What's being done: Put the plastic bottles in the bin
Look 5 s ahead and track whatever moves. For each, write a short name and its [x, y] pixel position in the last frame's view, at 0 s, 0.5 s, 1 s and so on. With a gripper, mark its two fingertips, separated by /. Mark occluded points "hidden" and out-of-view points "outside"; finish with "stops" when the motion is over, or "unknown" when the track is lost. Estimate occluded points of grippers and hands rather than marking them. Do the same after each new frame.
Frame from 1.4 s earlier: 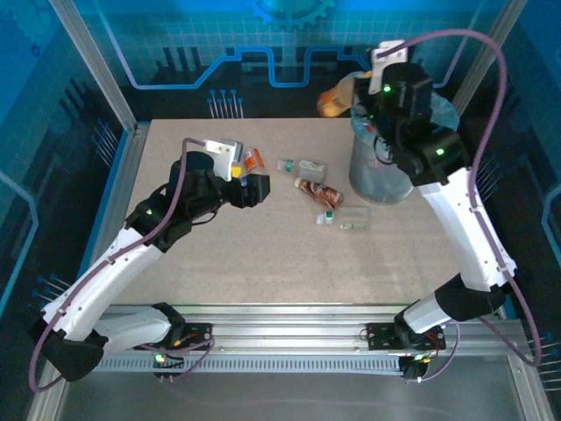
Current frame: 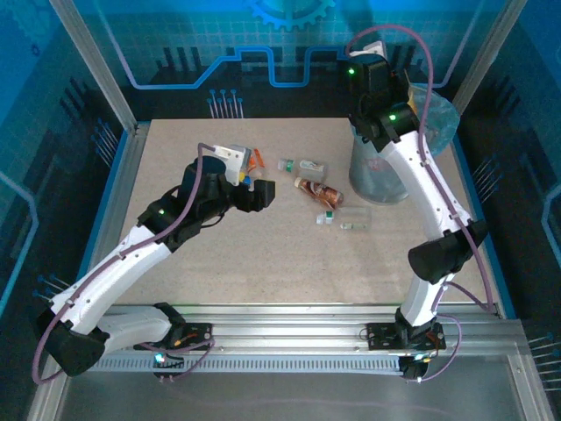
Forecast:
yellow-label bottle: [401, 95] [395, 97] [388, 100] [391, 105] [398, 111] [400, 114] hidden hidden hidden hidden [389, 113]
robot's left gripper: [245, 176]/[272, 183] [244, 176]/[272, 184] [242, 181]/[271, 190] [241, 181]/[270, 191] [241, 182]/[270, 192] [241, 184]/[270, 193] [238, 188]/[267, 195] [236, 188]/[265, 195] [236, 187]/[266, 194] [232, 185]/[263, 191] [220, 184]/[253, 189]
robot's right gripper: [390, 81]/[400, 78] [372, 84]/[379, 80] [367, 78]/[374, 75] [370, 87]/[377, 84] [381, 94]/[387, 91] [375, 104]/[397, 97] [370, 101]/[383, 98] [369, 112]/[382, 113] [368, 110]/[383, 111] [339, 104]/[358, 102] [277, 135]/[296, 129]

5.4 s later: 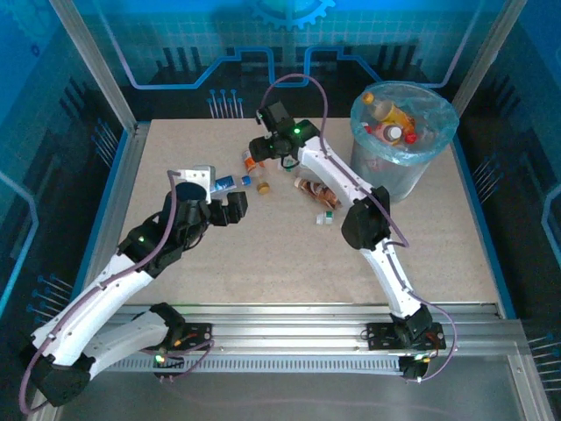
orange-label clear bottle: [256, 168] [256, 168] [256, 159] [255, 149] [250, 153] [247, 164] [244, 169] [241, 178] [239, 186] stops
robot's left gripper: [206, 193]/[240, 193] [203, 197]/[237, 196] [203, 198]/[236, 197] [201, 194]/[235, 192] [195, 193]/[227, 186] [205, 183]/[230, 174] [214, 180]/[235, 169] [217, 175]/[234, 166] stops
robot's right gripper: [256, 152]/[276, 147] [248, 169]/[268, 165] [250, 171]/[262, 169] [251, 156]/[263, 154] [249, 158]/[261, 154] [246, 169]/[256, 164] [244, 174]/[252, 167] [237, 186]/[243, 178] [239, 192]/[245, 184] [238, 196]/[244, 187] [240, 197]/[251, 181]

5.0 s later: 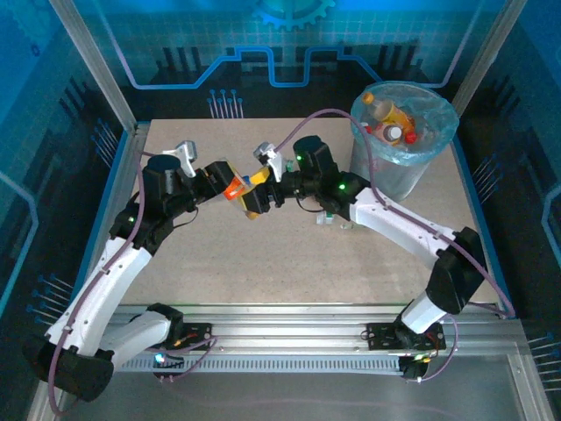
orange-label clear bottle: [236, 189] [242, 186] [304, 135] [357, 99] [379, 122] [395, 146] [395, 152] hidden [395, 152] stops
robot's left gripper: [218, 175]/[231, 168] [225, 171]/[238, 165] [273, 124]/[288, 123] [357, 74]/[371, 76] [384, 102]/[405, 100] [381, 98]/[403, 95] [354, 77]/[381, 79] [274, 101]/[304, 100] [198, 141]/[231, 139] [194, 196]/[228, 205] [214, 212]/[241, 234]
robot's right gripper: [240, 198]/[251, 182] [265, 174]/[285, 155] [355, 151]/[383, 147] [416, 163]/[448, 166] [425, 167]/[459, 169] [409, 166]/[443, 166] [374, 161]/[403, 157] [334, 158]/[358, 152] [290, 182]/[304, 162] [312, 224]/[312, 202] [318, 226]/[317, 206]

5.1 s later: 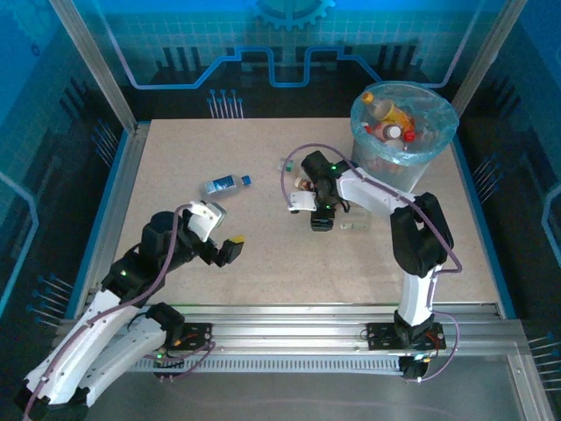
yellow-label bottle: [389, 113] [389, 113] [389, 113] [389, 113] [389, 113] [389, 113] hidden [395, 109] [405, 103] hidden [389, 115]
clear bottle with white cap and green neck band: [345, 218] [345, 218] [344, 218] [344, 217] [340, 208] [329, 171] [354, 103] [368, 88] [381, 84] stops
robot's left gripper: [215, 213]/[241, 236] [221, 215]/[245, 239] [223, 212]/[247, 237] [230, 202]/[253, 229] [234, 197]/[257, 225] [251, 165]/[274, 192] [296, 119]/[321, 144] [290, 114]/[318, 134] [286, 114]/[313, 131] [282, 123]/[309, 138] [274, 121]/[302, 136]
robot's right gripper: [318, 226]/[318, 205] [320, 225]/[320, 206] [318, 223]/[319, 208] [315, 220]/[316, 210] [310, 215]/[311, 206] [298, 159]/[302, 149] [334, 57]/[345, 51] [358, 59]/[368, 54] [377, 64]/[387, 61] [368, 74]/[380, 71] [362, 46]/[374, 43]

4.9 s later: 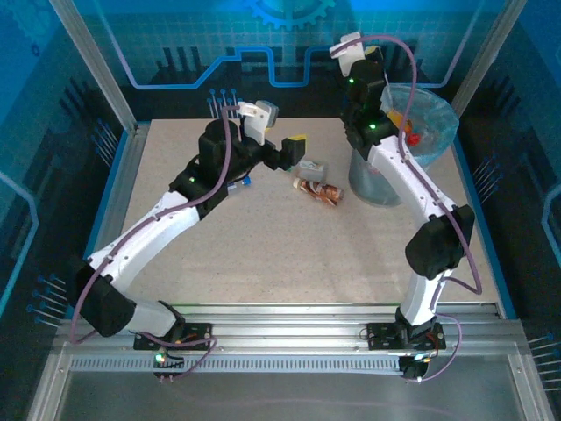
clear bottle with white cap and green neck band: [378, 87] [379, 80] [392, 81] [394, 96] [404, 105] hidden hidden hidden hidden hidden hidden
robot's left gripper: [275, 120]/[304, 136] [272, 124]/[301, 140] [269, 124]/[297, 140] [269, 129]/[297, 144] [268, 133]/[296, 147] [264, 132]/[292, 146] [261, 141]/[289, 153] [260, 140]/[288, 151] [256, 141]/[285, 152] [250, 145]/[279, 156] [241, 145]/[271, 156]
robot's right gripper: [359, 54]/[371, 50] [355, 46]/[363, 42] [370, 52]/[377, 47] [364, 61]/[380, 47] [355, 64]/[374, 50] [375, 66]/[396, 66] [374, 78]/[392, 82] [381, 89]/[397, 91] [382, 94]/[400, 97] [381, 95]/[401, 98] [368, 92]/[389, 94]

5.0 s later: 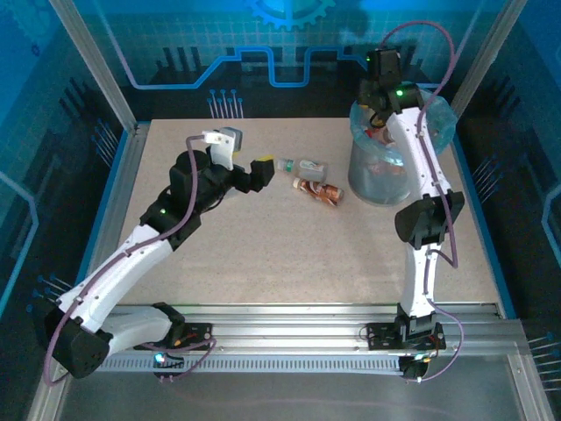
blue-label bottle with blue cap: [224, 186] [224, 186] [224, 186] [224, 186] [224, 186] [224, 185] [230, 187] [231, 187] [236, 175] [240, 162] [245, 150]
robot's left gripper: [240, 145]/[271, 156] [217, 147]/[249, 155] [201, 156]/[230, 156] [209, 163]/[236, 166] [212, 180]/[237, 183] [213, 184]/[237, 186] [214, 190]/[237, 192] [219, 192]/[239, 195] [221, 192]/[237, 194] [229, 169]/[245, 175] [237, 160]/[252, 169]
robot's right gripper: [368, 92]/[389, 94] [340, 80]/[363, 78] [266, 124]/[286, 117] [254, 162]/[271, 156] [256, 172]/[274, 166] [255, 169]/[272, 163] [254, 167]/[271, 161] [253, 168]/[271, 162] [254, 169]/[271, 163] [255, 165]/[272, 161] [257, 147]/[275, 144]

